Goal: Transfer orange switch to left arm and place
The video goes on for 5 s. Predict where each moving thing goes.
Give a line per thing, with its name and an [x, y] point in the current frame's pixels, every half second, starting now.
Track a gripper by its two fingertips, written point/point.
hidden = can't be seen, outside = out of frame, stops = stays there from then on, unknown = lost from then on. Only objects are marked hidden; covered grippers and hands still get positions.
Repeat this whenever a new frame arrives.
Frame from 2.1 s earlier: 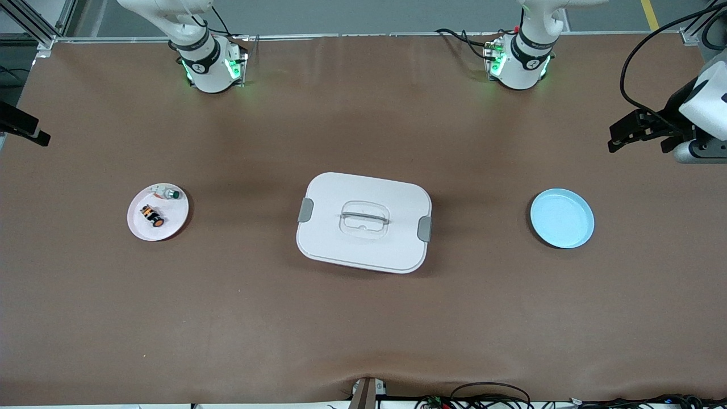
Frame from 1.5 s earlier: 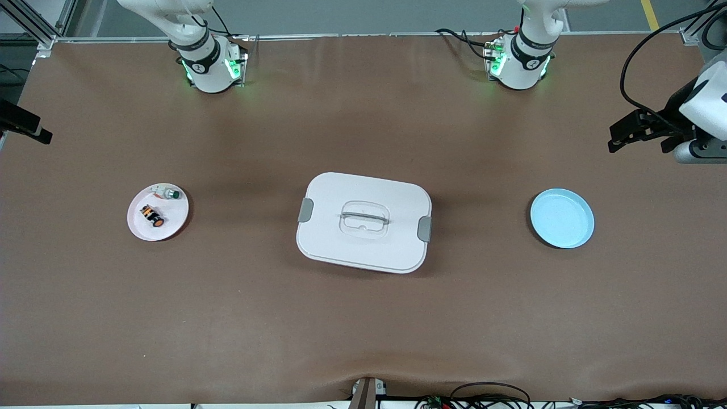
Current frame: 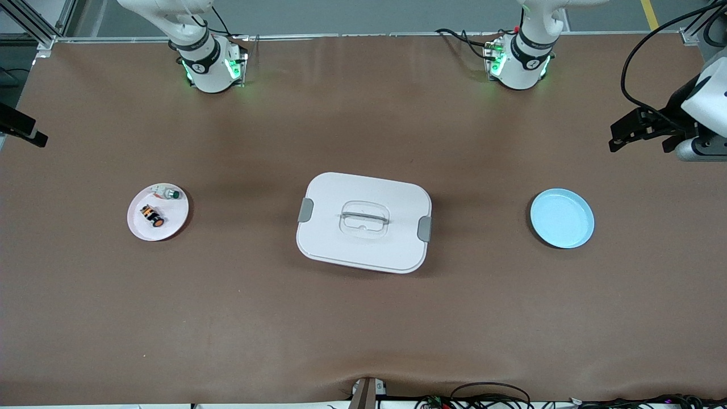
robot's right gripper: outside/[44, 142] outside/[34, 164] [3, 180]/[47, 185] outside/[45, 188] [18, 201]/[59, 207] [31, 195]/[64, 211] [56, 195]/[81, 215] [74, 196]/[95, 216] [92, 201]/[112, 221] [106, 203]/[126, 222] [119, 204]/[138, 222]

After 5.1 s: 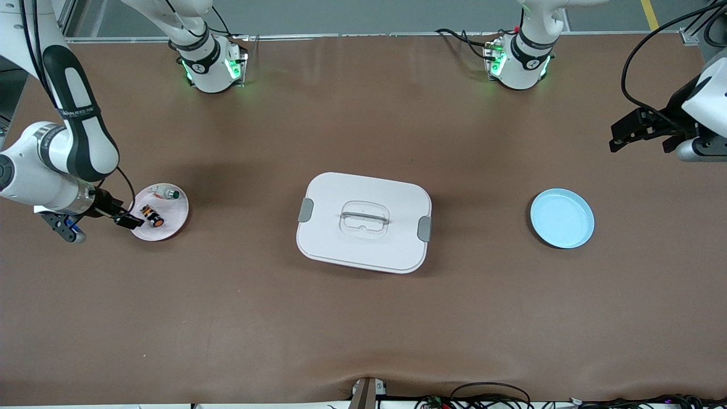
orange and black switch: [152, 216] [152, 216] [152, 216] [152, 216] [152, 216] [152, 216] [153, 217] [153, 218] [179, 217] [232, 212] [267, 203]
robot's left gripper: [613, 148]/[661, 149] [613, 148]/[662, 149] [612, 149]/[661, 150] [612, 149]/[661, 150] [612, 149]/[661, 150] [612, 149]/[661, 150] [612, 149]/[660, 150] [612, 149]/[661, 150] [607, 144]/[655, 147] [597, 124]/[637, 132] [583, 106]/[613, 121]
robot's right gripper: [120, 205]/[139, 222] [126, 207]/[145, 224] [132, 208]/[151, 225] [139, 207]/[158, 223] [140, 207]/[158, 224] [144, 210]/[158, 222] [143, 209]/[157, 222] [142, 208]/[156, 224] [172, 207]/[185, 226] [232, 202]/[241, 225] [271, 195]/[278, 221]

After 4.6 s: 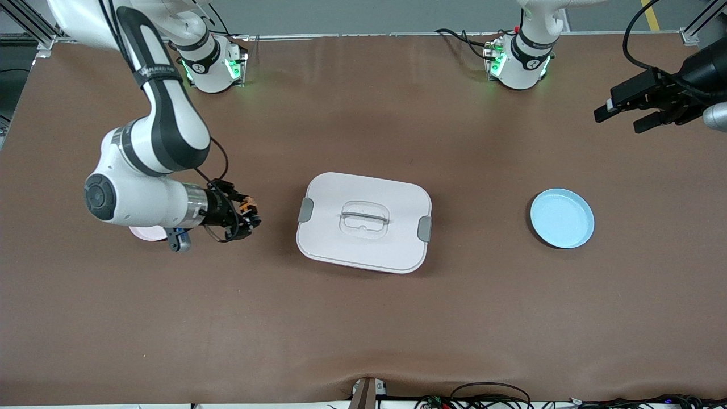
orange and black switch: [248, 210] [274, 201] [300, 190] [325, 175] [352, 164] [371, 166] [383, 171] [390, 171] [400, 170] stops
robot's left gripper: [596, 119]/[632, 129] [569, 104]/[597, 121] [488, 121]/[512, 140] [450, 129]/[472, 147] [416, 136]/[438, 153] [401, 144]/[423, 160] [386, 151]/[409, 166] [388, 160]/[411, 174] [391, 168]/[414, 184] [394, 180]/[416, 199] [394, 183]/[416, 202]
robot's right gripper: [245, 200]/[254, 224] [280, 192]/[287, 219] [300, 180]/[305, 209] [325, 162]/[330, 193] [355, 153]/[357, 185] [375, 156]/[376, 188] [387, 162]/[386, 194] [393, 159]/[392, 191] [407, 161]/[406, 192] stops

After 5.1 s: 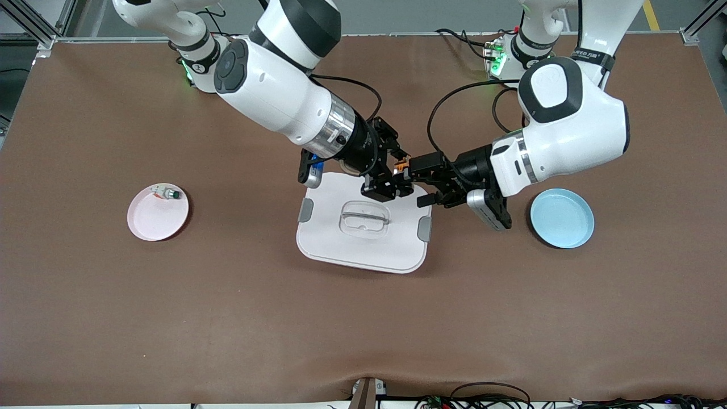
orange and black switch: [401, 172] [401, 176] [401, 176] [402, 177] [404, 180] [407, 184] [427, 172] [455, 154] [489, 135] [519, 125] [539, 124]
robot's left gripper: [394, 182]/[416, 202] [391, 187]/[402, 197] [392, 188]/[402, 197] [393, 189]/[402, 197] [395, 192]/[404, 199] [398, 192]/[407, 200] [412, 182]/[421, 191] [451, 161]/[460, 171] [475, 137]/[487, 148] [509, 128]/[525, 136] [529, 129]/[546, 134]
robot's right gripper: [407, 162]/[406, 193] [407, 165]/[405, 197] [407, 166]/[406, 197] [408, 163]/[406, 198] [407, 158]/[405, 201] [398, 164]/[395, 206] [385, 163]/[384, 206] [345, 158]/[349, 201] [268, 140]/[281, 183] [210, 143]/[229, 180] [144, 138]/[170, 169]

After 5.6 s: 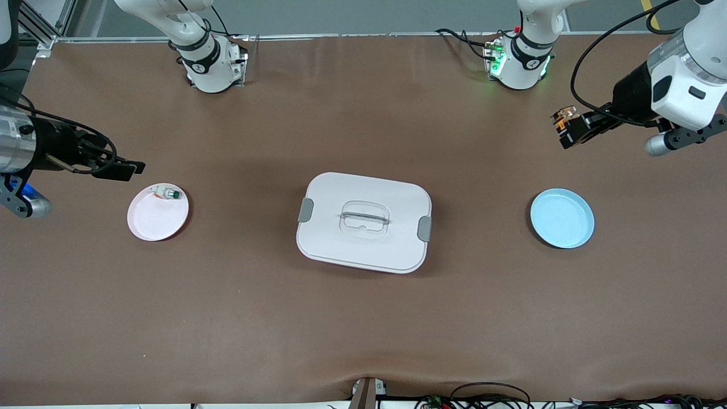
orange and black switch: [566, 124] [570, 134] [574, 151] [572, 170] [571, 181] [572, 187] [573, 194] [571, 201] [567, 208] [569, 213] [569, 215]
robot's left gripper: [564, 145]/[578, 140] [577, 156]/[586, 144] [588, 170]/[592, 155] [585, 187]/[587, 172] [586, 195]/[586, 181] [589, 201]/[588, 188] [590, 204]/[590, 191] [583, 212]/[583, 200] [580, 218]/[580, 206] [581, 224]/[581, 213] [581, 225]/[580, 214]
robot's right gripper: [108, 143]/[142, 166] [83, 150]/[124, 163] [66, 151]/[109, 162] [62, 165]/[105, 171] [58, 167]/[101, 172] [54, 169]/[97, 175] [49, 175]/[92, 182] [58, 169]/[98, 176] [50, 166]/[90, 173] [38, 157]/[80, 164] [27, 158]/[69, 166]

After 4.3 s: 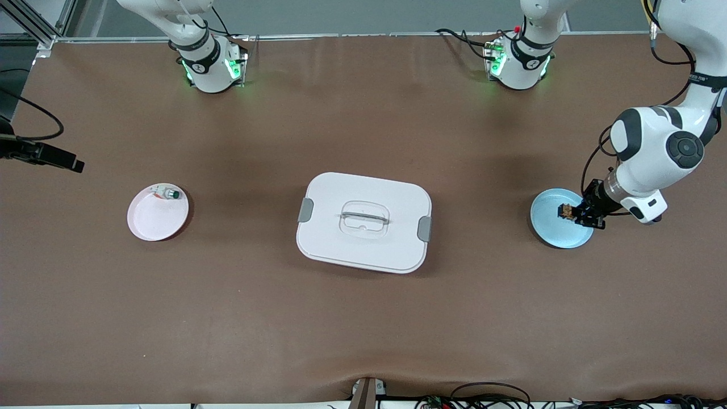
robot's left gripper: [579, 223]/[579, 211] [583, 225]/[583, 213] [578, 227]/[578, 215] [573, 226]/[574, 215] [570, 225]/[571, 214] [570, 225]/[570, 214] [572, 230]/[572, 212] [576, 236]/[576, 209] [578, 238]/[577, 210] [568, 242]/[567, 215] [552, 240]/[563, 217]
robot's right gripper: [39, 159]/[80, 167] [32, 158]/[74, 165] [21, 158]/[64, 166] [12, 156]/[56, 164] [15, 156]/[59, 164] [17, 155]/[61, 163] [18, 156]/[62, 163] stops

